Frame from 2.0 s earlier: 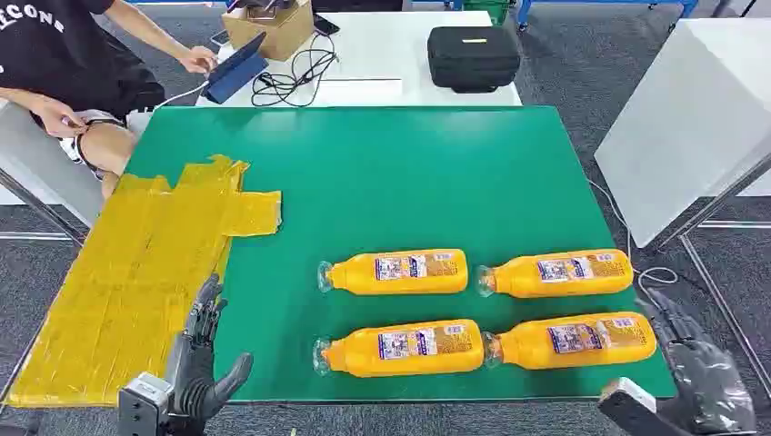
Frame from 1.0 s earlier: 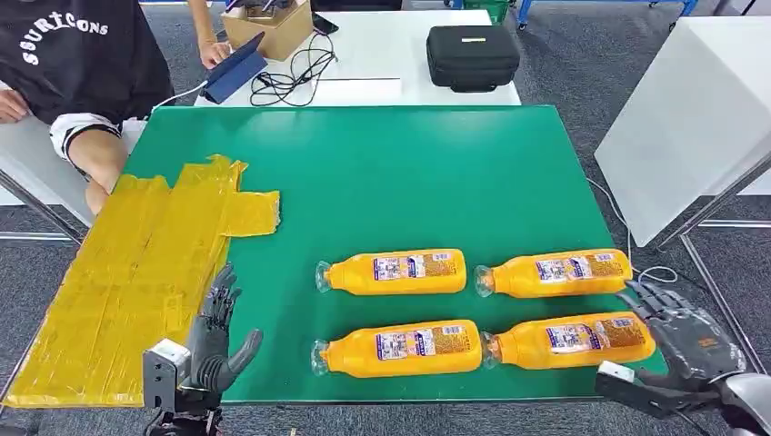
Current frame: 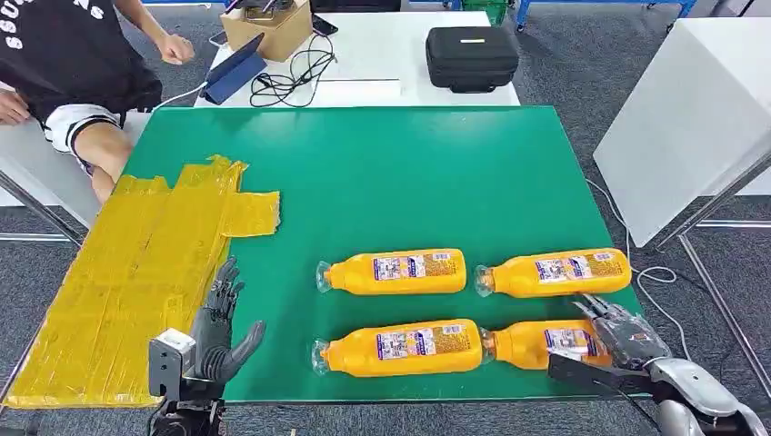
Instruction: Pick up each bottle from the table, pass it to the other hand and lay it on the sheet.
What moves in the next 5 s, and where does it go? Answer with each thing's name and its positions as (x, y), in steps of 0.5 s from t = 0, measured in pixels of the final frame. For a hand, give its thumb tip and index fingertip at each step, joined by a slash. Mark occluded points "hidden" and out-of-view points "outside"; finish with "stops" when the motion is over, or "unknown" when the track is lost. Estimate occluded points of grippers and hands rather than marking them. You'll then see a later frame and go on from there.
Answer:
orange juice bottle: (567, 344) (563, 339) (555, 337) (516, 345) (495, 344) (513, 317) (473, 306) (419, 322) (360, 347) (333, 359) (335, 357)
orange juice bottle: (400, 349) (400, 349) (394, 350) (365, 355) (358, 356) stops
left robot hand: (260, 324)/(233, 258) (264, 328)/(240, 265) (266, 332)/(243, 268) (271, 343)/(247, 274) (270, 349)/(244, 279) (283, 353)/(255, 277) (340, 412)/(340, 291) (353, 430)/(354, 297) (343, 401)/(344, 267) (332, 374)/(325, 252) (325, 362)/(319, 263)
right robot hand: (566, 370)/(575, 301) (563, 368)/(579, 309) (560, 365)/(575, 313) (539, 379)/(536, 319) (521, 383)/(518, 318) (511, 359)/(540, 301) (460, 343)/(506, 282) (428, 364)/(447, 284) (376, 390)/(384, 310) (349, 399)/(353, 325) (350, 397)/(356, 325)
human hand on the left: (28, 110)/(23, 120) (118, 49)/(121, 58) (82, 91)/(79, 114) (112, 118)/(95, 141) (127, 123)/(107, 144) (131, 122)/(114, 142) (130, 123)/(111, 143) (131, 122)/(114, 143) (139, 124)/(123, 151) stops
human hand on the right: (177, 61)/(190, 57) (218, 26)/(229, 24) (226, 17)/(235, 15) outside outside outside outside outside outside outside outside

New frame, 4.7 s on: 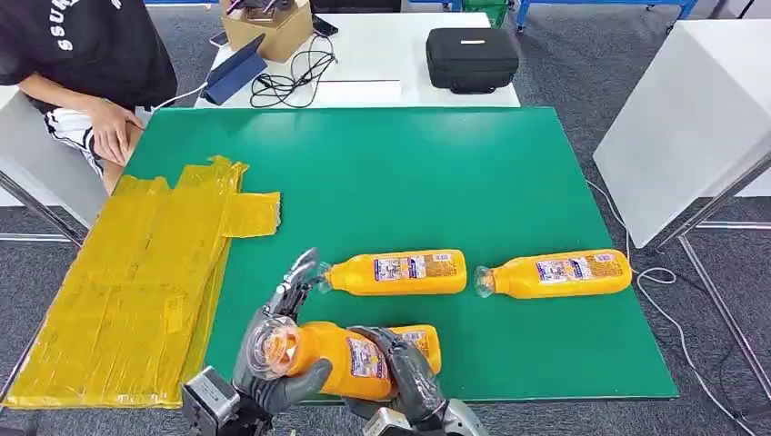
orange juice bottle: (331, 360) (337, 356) (342, 351) (343, 338) (340, 318) (316, 302) (311, 294) (309, 291) (302, 284) (268, 270) (234, 256)
left robot hand: (326, 364)/(314, 251) (324, 360)/(321, 271) (322, 357)/(328, 292) (325, 358)/(326, 276) (330, 363)/(318, 236) (330, 346)/(313, 224) (327, 321)/(319, 216) (329, 320)/(320, 226) (324, 314)/(315, 220) (301, 300)/(284, 212) (277, 285)/(253, 203)
right robot hand: (345, 399)/(349, 328) (354, 397)/(360, 323) (364, 395)/(371, 319) (367, 381)/(377, 303) (365, 360)/(378, 281) (341, 346)/(354, 267) (333, 340)/(342, 260) (333, 339)/(341, 257) (343, 337)/(358, 256) (388, 347)/(424, 271) (434, 357)/(490, 286)

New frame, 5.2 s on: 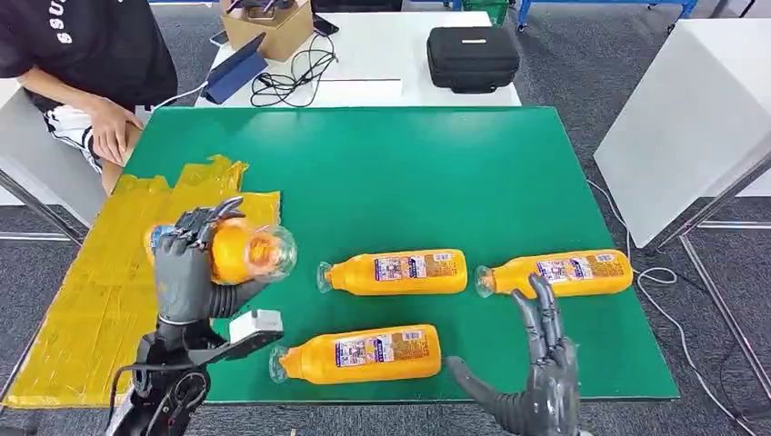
orange juice bottle: (220, 251) (195, 251) (188, 251) (192, 253) (204, 259) (240, 235) (255, 219) (255, 220) (256, 220) (215, 127) (208, 95)
left robot hand: (267, 279)/(241, 200) (247, 280)/(244, 215) (239, 281)/(245, 223) (241, 281)/(246, 225) (251, 285)/(254, 230) (256, 289)/(255, 227) (251, 289)/(248, 224) (250, 237)/(214, 172) (235, 227)/(192, 146) (251, 244)/(221, 157) (269, 251)/(246, 166)
right robot hand: (452, 361)/(517, 291) (509, 354)/(589, 292) (542, 342)/(632, 282) (558, 327)/(654, 264) (561, 320)/(661, 257) (563, 320)/(666, 260) (566, 314)/(675, 255) (554, 302)/(619, 237) (576, 303)/(606, 226) (601, 311)/(629, 244) (593, 309)/(613, 254)
human hand on the left: (142, 125)/(124, 154) (107, 97)/(80, 134) (108, 99)/(82, 136) (132, 121)/(114, 154) (98, 123)/(101, 166) (126, 126)/(114, 167) (133, 126)/(121, 162) (116, 101)/(109, 129) (206, 168)/(199, 189) (192, 104)/(206, 140) (206, 110)/(216, 133)

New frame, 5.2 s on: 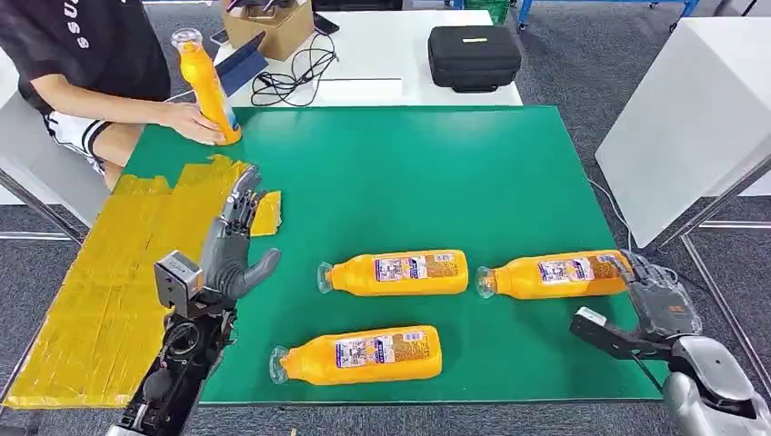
orange juice bottle: (557, 275) (557, 275) (554, 272) (555, 273) (580, 264) (620, 246) (619, 226) (494, 213) (449, 219) (436, 216) (423, 212)
left robot hand: (276, 253)/(254, 169) (277, 255)/(257, 173) (276, 255)/(257, 179) (276, 250)/(258, 178) (272, 253)/(255, 183) (263, 263)/(248, 195) (263, 274)/(254, 206) (300, 284)/(311, 202) (334, 287)/(354, 191) (350, 295)/(376, 191) (356, 293)/(379, 191)
right robot hand: (587, 307)/(602, 257) (573, 301)/(596, 246) (555, 294)/(578, 238) (565, 299)/(575, 247) (579, 291)/(602, 254) (586, 271)/(642, 259) (564, 253)/(642, 254) (460, 255)/(522, 231) (427, 265)/(482, 229) (420, 265)/(471, 221) (408, 262)/(458, 216)
human hand on the left: (217, 124)/(223, 137) (131, 133)/(114, 167) (174, 65)/(174, 84) (205, 37)/(219, 46) (181, 61)/(196, 69) (137, 86)/(154, 98) (102, 107)/(121, 121) (108, 107)/(117, 122) (113, 104)/(107, 126) (110, 106)/(108, 126) (119, 102)/(106, 126)

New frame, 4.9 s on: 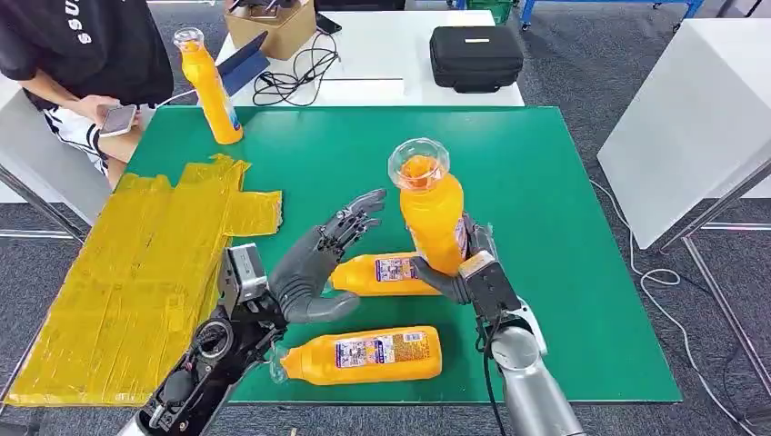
orange juice bottle: (432, 212) (386, 213) (346, 213) (333, 213) (327, 216) (316, 228) (313, 238) (305, 242) (304, 235) (301, 226) (300, 225)
left robot hand: (357, 299)/(384, 191) (356, 270)/(356, 189) (352, 246)/(330, 186) (339, 245)/(317, 185) (337, 248)/(318, 178) (336, 248)/(329, 153) (328, 251)/(318, 149) (324, 255)/(312, 152) (325, 252)/(312, 146) stops
right robot hand: (416, 261)/(466, 217) (379, 267)/(423, 214) (347, 271)/(385, 213) (338, 274)/(375, 218) (333, 276)/(369, 218) (328, 283)/(357, 222) (324, 289)/(349, 229) (316, 294)/(342, 232) (317, 287)/(341, 223) (316, 281)/(339, 216) (314, 279)/(337, 214)

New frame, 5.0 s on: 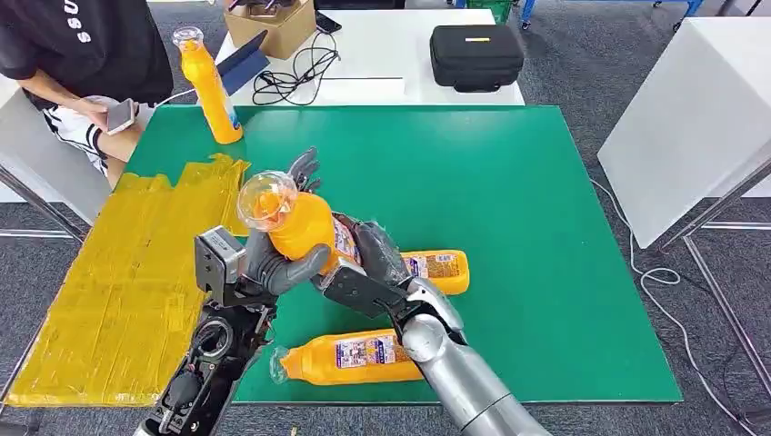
orange juice bottle: (300, 225) (295, 225) (296, 226) (284, 215) (251, 183) (231, 214) (219, 245) (211, 244) (213, 244) stops
left robot hand: (325, 248)/(313, 151) (322, 247)/(330, 198) (322, 249)/(326, 193) (308, 228)/(302, 174) (286, 201)/(255, 148) (267, 237)/(275, 183) (255, 255)/(260, 217) (247, 254)/(248, 212) (253, 254)/(253, 209) (258, 251)/(263, 207) (263, 236)/(268, 189)
right robot hand: (314, 279)/(337, 214) (310, 281)/(333, 217) (312, 284)/(335, 220) (360, 295)/(387, 212) (438, 322)/(492, 243) (455, 316)/(499, 238) (458, 305)/(499, 225) (453, 308)/(490, 228) (453, 317)/(489, 239) (457, 319)/(493, 243) (465, 317)/(497, 244)
human hand on the left: (106, 108)/(108, 129) (117, 102)/(110, 129) (119, 104)/(110, 128) (122, 107)/(112, 128) (118, 104)/(110, 128) (119, 105)/(110, 128) (117, 107)/(111, 128) (114, 104)/(119, 122) (142, 73)/(160, 90) (186, 45)/(210, 55) (199, 48)/(223, 53)

